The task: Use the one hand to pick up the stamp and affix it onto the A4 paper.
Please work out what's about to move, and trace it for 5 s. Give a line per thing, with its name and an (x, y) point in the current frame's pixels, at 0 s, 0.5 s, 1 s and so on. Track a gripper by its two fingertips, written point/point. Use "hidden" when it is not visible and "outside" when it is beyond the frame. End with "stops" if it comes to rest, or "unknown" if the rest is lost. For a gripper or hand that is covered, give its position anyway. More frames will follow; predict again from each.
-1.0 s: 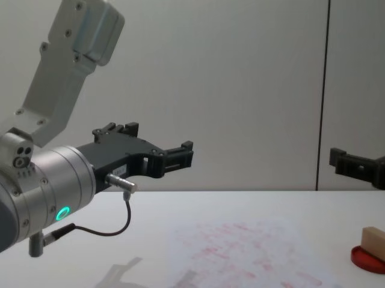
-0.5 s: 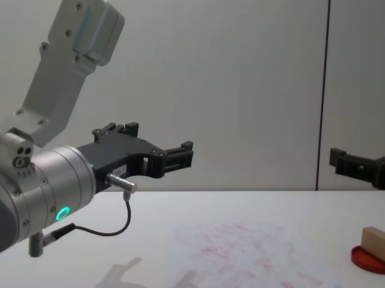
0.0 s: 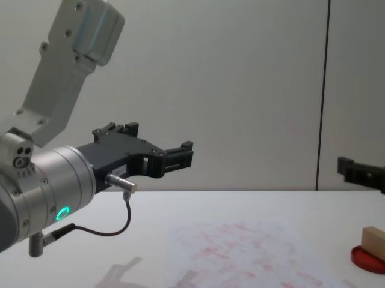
wooden block stamp: (377, 244) (377, 244) (377, 244) (377, 244) (377, 244) (377, 242) (363, 224) (314, 223) (283, 246) (263, 263) (260, 270)
right gripper: (366, 199)/(384, 186) (374, 224)/(384, 211) (372, 227)/(384, 214) (363, 240)/(384, 227) (361, 244)/(384, 231) (369, 239)/(384, 233) (354, 221)/(371, 215) (306, 221)/(322, 214) (274, 244)/(290, 236) (254, 261)/(270, 252) (251, 269)/(268, 260)

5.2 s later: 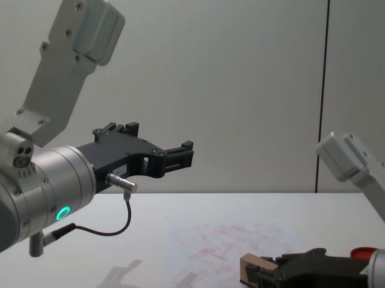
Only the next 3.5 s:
wooden block stamp: (259, 273) (268, 236) (303, 234) (337, 233) (365, 232) (366, 236) (363, 238) (363, 238)
right gripper: (250, 272)/(266, 263) (261, 235)/(277, 228) (295, 233)/(312, 226) (329, 230)/(346, 224) (357, 229)/(374, 223) (357, 235)/(377, 229) (349, 240)/(384, 230) (341, 229)/(380, 215)

